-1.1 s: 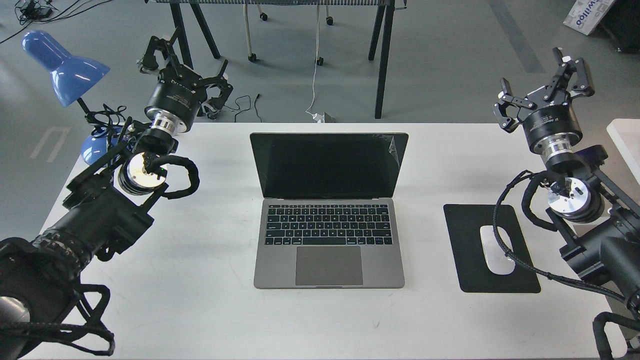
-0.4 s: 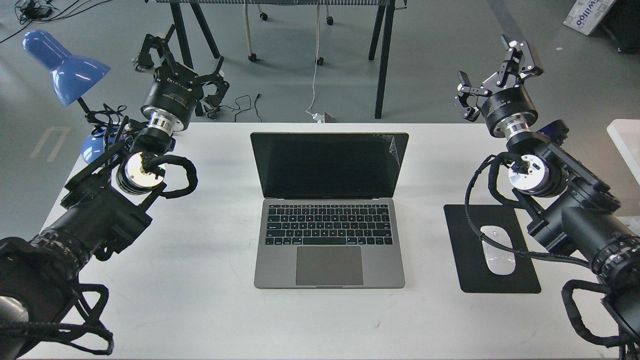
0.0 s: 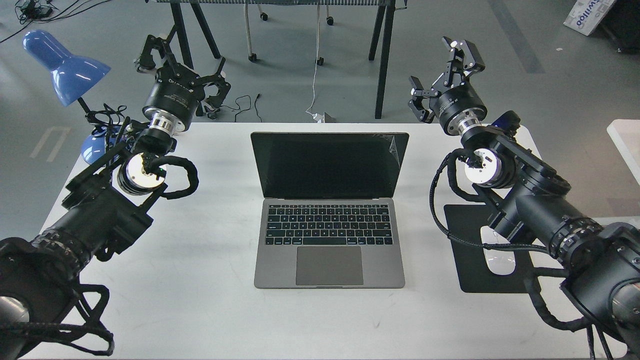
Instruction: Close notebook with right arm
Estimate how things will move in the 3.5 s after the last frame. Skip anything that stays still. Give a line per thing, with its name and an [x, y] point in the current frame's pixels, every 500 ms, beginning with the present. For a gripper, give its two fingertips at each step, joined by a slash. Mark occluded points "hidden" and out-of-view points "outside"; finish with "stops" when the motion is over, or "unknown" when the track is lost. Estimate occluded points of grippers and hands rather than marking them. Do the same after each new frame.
grey laptop: [329, 210] [329, 219] [329, 242] stops
robot's right gripper: [439, 42]/[410, 78] [414, 78]/[389, 116] [407, 125]/[391, 162] [382, 159]/[376, 195] [369, 204]/[374, 236] [372, 206]/[377, 237] [465, 61]/[439, 100] [571, 35]/[518, 66]

